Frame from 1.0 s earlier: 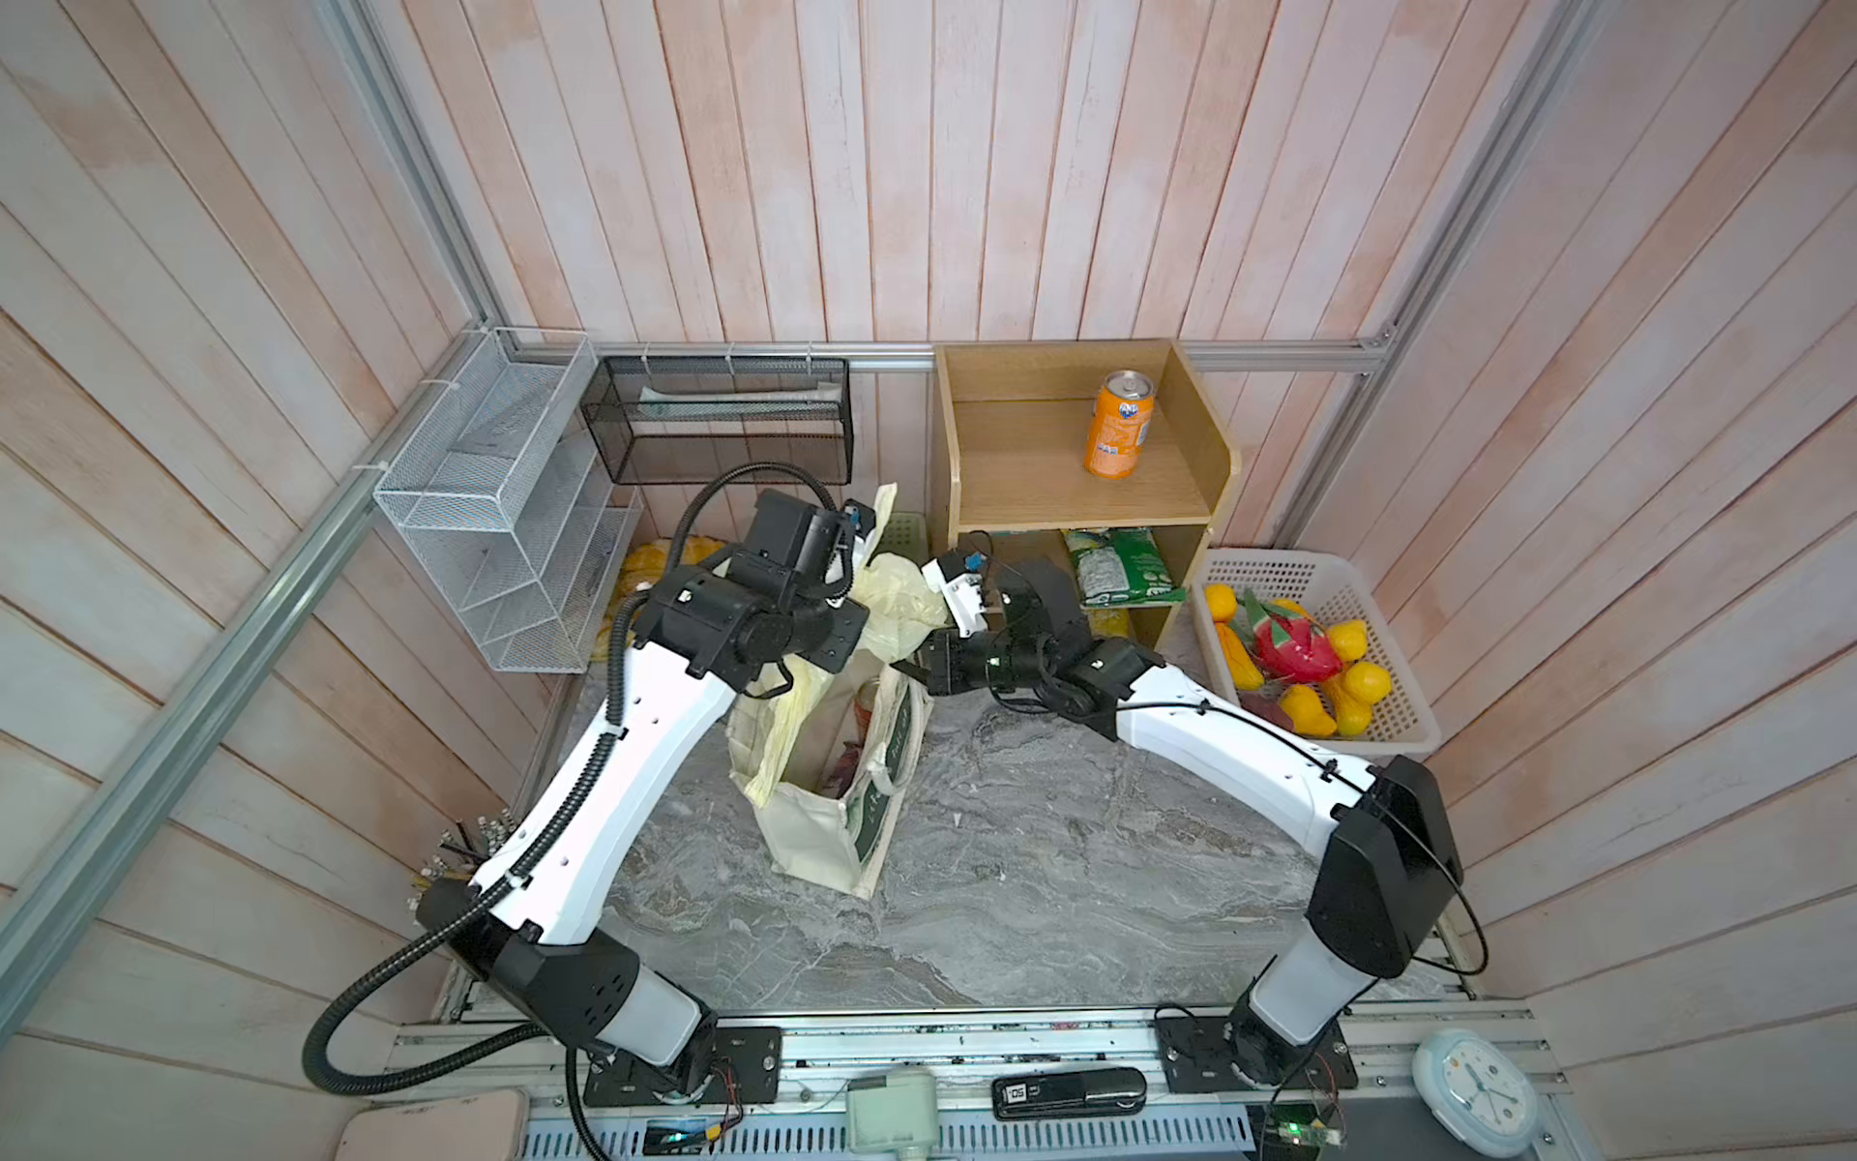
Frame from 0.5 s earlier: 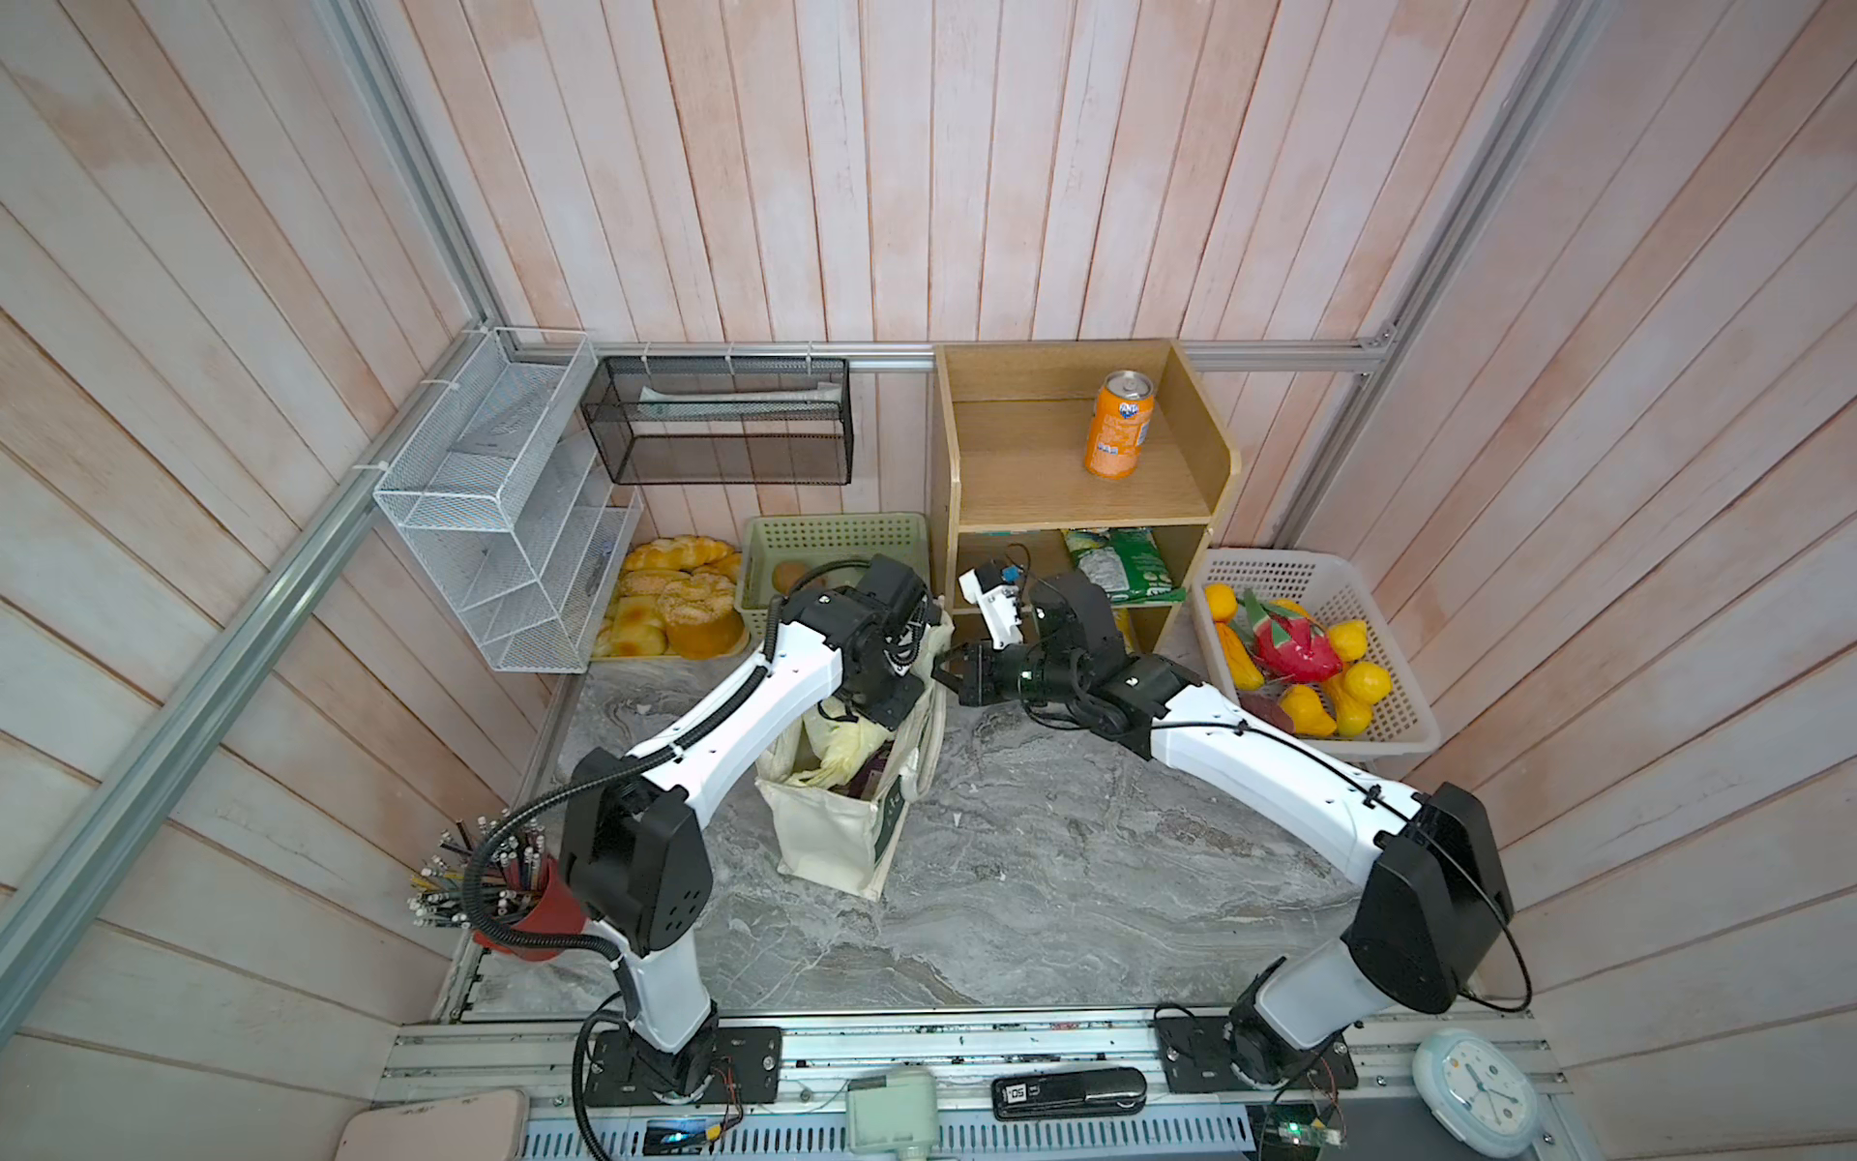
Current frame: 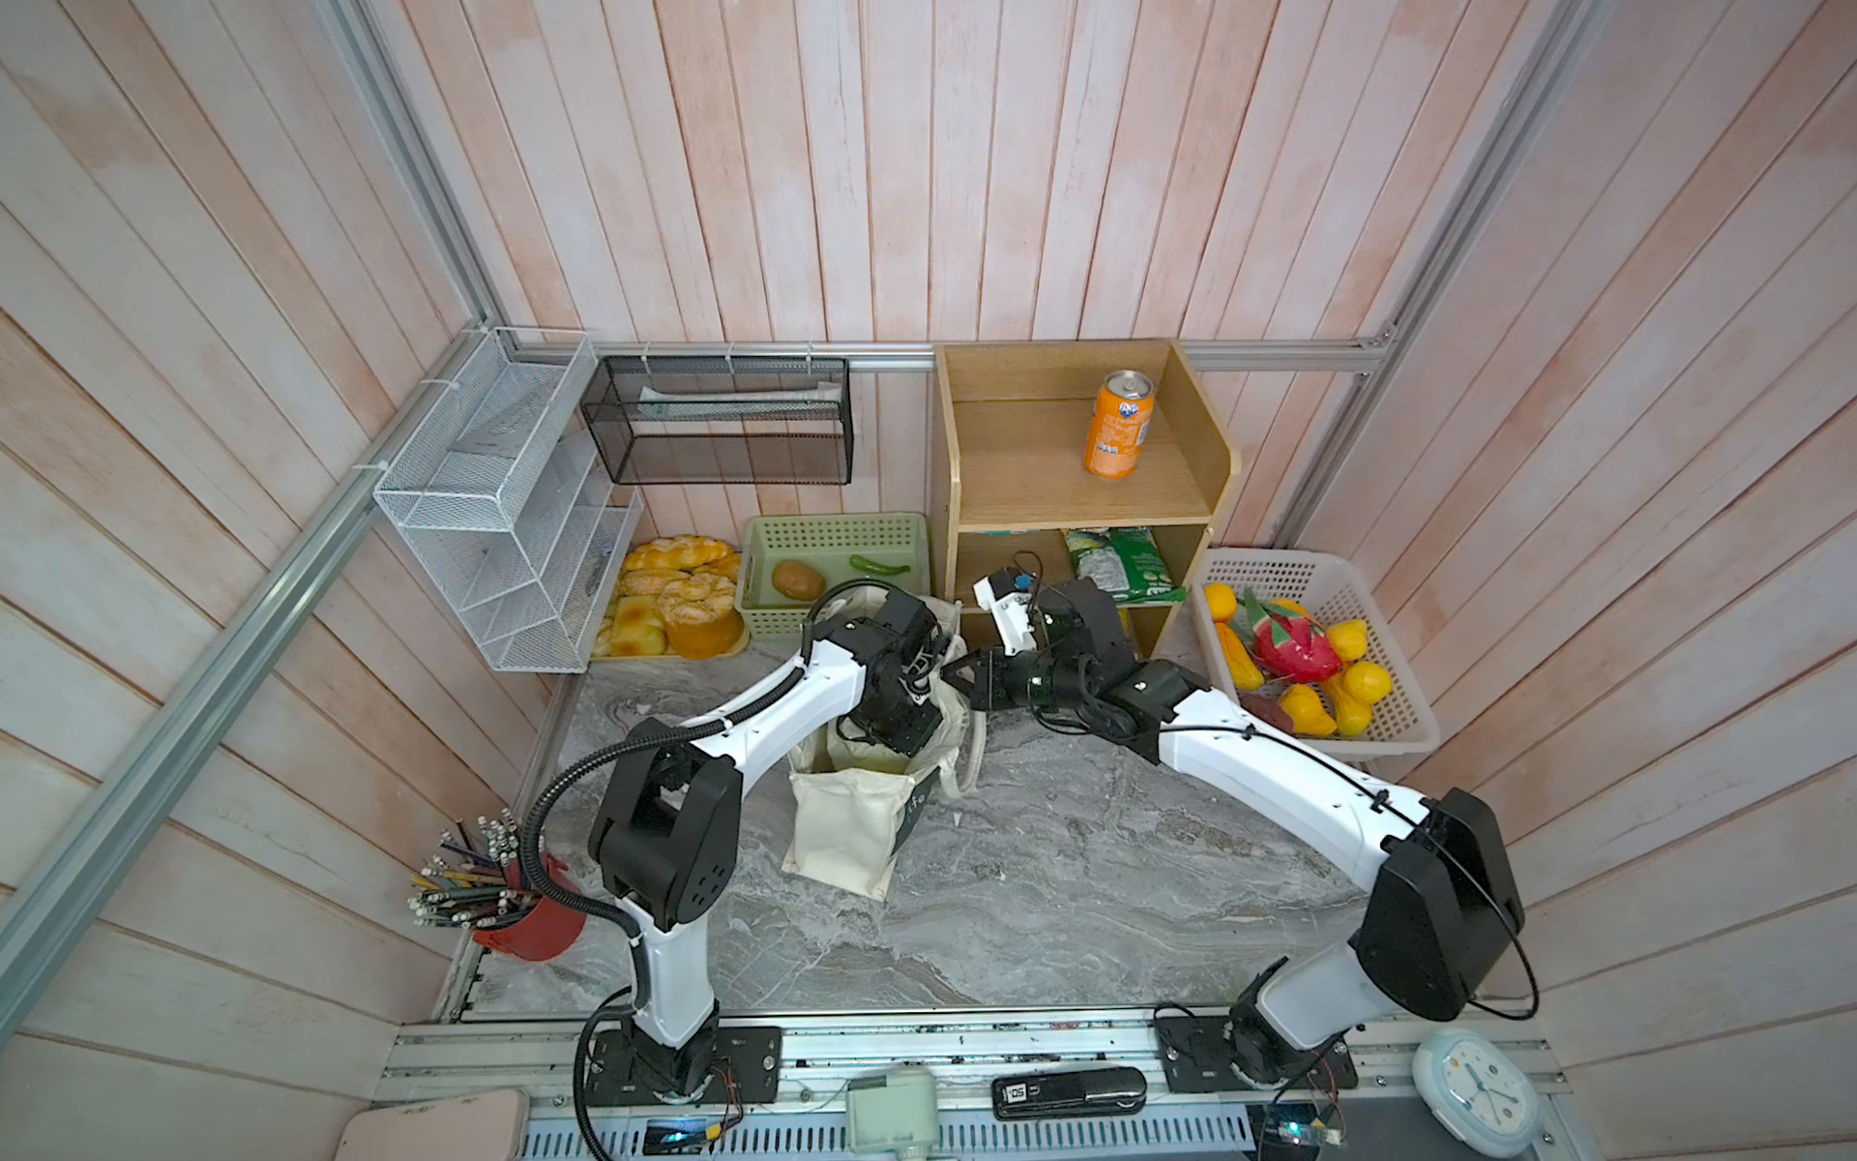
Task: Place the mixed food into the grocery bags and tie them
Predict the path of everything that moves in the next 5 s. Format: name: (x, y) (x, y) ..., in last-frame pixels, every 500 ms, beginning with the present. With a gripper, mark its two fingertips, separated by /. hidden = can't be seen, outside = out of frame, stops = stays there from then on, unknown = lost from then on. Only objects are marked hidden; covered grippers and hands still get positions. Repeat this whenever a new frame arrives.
cream canvas tote bag: (873, 758) (873, 748) (875, 743) (876, 740) (943, 758) (975, 758) (985, 758) stops
yellow plastic bag of food: (879, 729) (891, 710) (892, 705) (891, 705) (946, 729) (981, 729) stops
robot's left gripper: (915, 745)/(917, 746) (876, 660)/(923, 680) (859, 617)/(910, 636) (782, 650)/(825, 660) (931, 690)/(932, 690) (889, 649)/(958, 671) (687, 647)/(773, 639) (657, 724)/(730, 706) (669, 707)/(739, 698) stops
robot's right gripper: (940, 672)/(941, 672) (946, 657)/(947, 657) (948, 655)/(949, 655) (955, 653)/(956, 653) (946, 648)/(947, 648) (978, 651)/(1019, 649) (1132, 643)/(1189, 657) (1181, 705)/(1252, 725) (1170, 717)/(1240, 723) stops

